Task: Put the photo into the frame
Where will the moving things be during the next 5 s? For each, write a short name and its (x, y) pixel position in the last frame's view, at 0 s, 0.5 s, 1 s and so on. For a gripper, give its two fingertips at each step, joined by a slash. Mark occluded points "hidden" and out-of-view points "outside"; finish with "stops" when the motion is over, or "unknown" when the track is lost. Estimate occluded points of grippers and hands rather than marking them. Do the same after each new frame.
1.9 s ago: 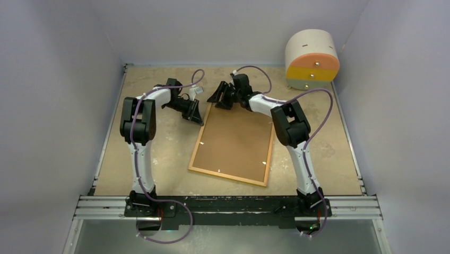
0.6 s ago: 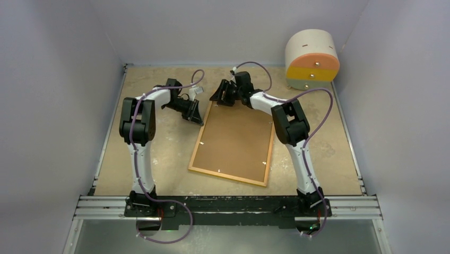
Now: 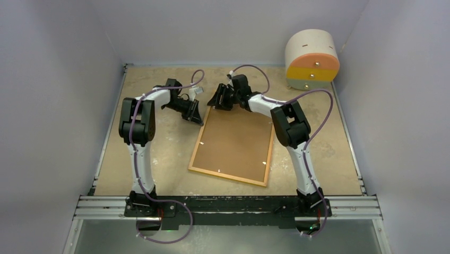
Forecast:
yellow wooden picture frame with photo: (237, 136) (237, 136) (237, 136) (237, 136) (237, 136) (237, 136) (237, 136) (233, 135) (228, 129) (226, 126) (229, 129)
robot's left gripper: (202, 124)/(203, 124) (202, 124)/(203, 124) (202, 124)/(203, 124) (202, 124)/(203, 124) (197, 128)/(198, 129) (193, 135)/(194, 136) (193, 146)/(194, 147) (200, 158)/(202, 162) (199, 146)/(201, 155) (168, 100)/(176, 105) (175, 118)/(177, 119)
robot's right gripper: (208, 105)/(215, 108) (207, 105)/(214, 108) (206, 103)/(212, 106) (206, 102)/(213, 106) (212, 96)/(219, 100) (261, 90)/(272, 101) (264, 108)/(278, 118) (217, 88)/(230, 94) (226, 90)/(241, 96) (254, 117)/(269, 125) (265, 131)/(280, 142)

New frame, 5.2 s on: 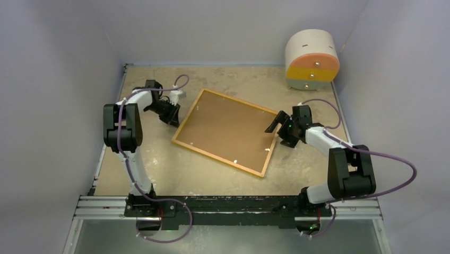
yellow wooden picture frame with photo: (230, 131) (238, 136) stops
robot's left gripper: (178, 126)/(180, 127) (184, 143)/(186, 145) (188, 135)/(190, 136) (189, 135)/(190, 135) (189, 135)/(190, 136) (189, 135)/(190, 135) (188, 135)/(190, 136) (188, 135)/(190, 135) (188, 134)/(189, 135) (174, 115)/(179, 117) (168, 119)/(174, 123)
robot's right gripper: (266, 131)/(280, 141) (274, 106)/(289, 116) (217, 111)/(229, 115) (197, 118)/(207, 121) (194, 120)/(203, 123) (191, 119)/(200, 123) (190, 118)/(199, 122) (190, 118)/(198, 122) (190, 117)/(198, 121) (194, 118)/(206, 118) (216, 167)/(227, 154)

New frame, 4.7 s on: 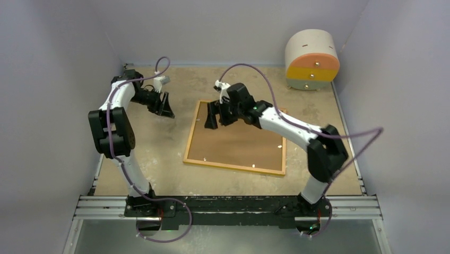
yellow wooden picture frame with photo: (238, 136) (238, 136) (238, 136) (238, 136) (236, 134) (233, 131) (228, 129) (224, 127) (222, 125) (221, 124) (221, 121)
robot's left gripper: (169, 113)/(175, 116) (168, 121)/(174, 125) (167, 123)/(173, 127) (167, 122)/(173, 126) (164, 110)/(171, 116) (162, 108)/(165, 129) (182, 109)/(178, 128) (178, 108)/(176, 115) (178, 107)/(176, 115) (179, 105)/(177, 112) (179, 104)/(178, 111)
robot's right gripper: (205, 127)/(218, 122) (219, 172)/(228, 158) (221, 172)/(227, 159) (223, 171)/(226, 163) (215, 162)/(216, 161) (200, 132)/(201, 132) (193, 130)/(194, 130) (191, 124)/(199, 116) (213, 135)/(225, 117) (219, 148)/(229, 128) (225, 136)/(231, 124)

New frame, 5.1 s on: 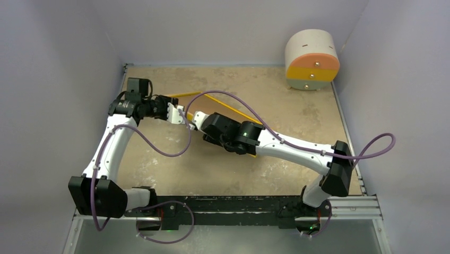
yellow wooden picture frame with photo: (221, 120) (217, 110) (223, 99) (229, 89) (230, 88) (215, 115) (215, 123) (216, 128) stops
robot's left gripper: (178, 102)/(177, 111) (146, 62)/(162, 82) (145, 68)/(161, 85) (160, 77)/(172, 95) (160, 88)/(172, 104) (155, 114)/(167, 127) (162, 117)/(173, 131) (166, 116)/(177, 130) (164, 116)/(176, 128) (144, 116)/(162, 118) (149, 119)/(168, 120)
robot's right gripper: (224, 134)/(229, 123) (204, 119)/(210, 110) (197, 96)/(198, 95) (227, 68)/(231, 67) (245, 78)/(249, 78) (241, 117)/(245, 119) (243, 130)/(246, 132) (242, 138)/(249, 142) (248, 132)/(263, 137) (285, 118)/(304, 125) (299, 116)/(318, 126)

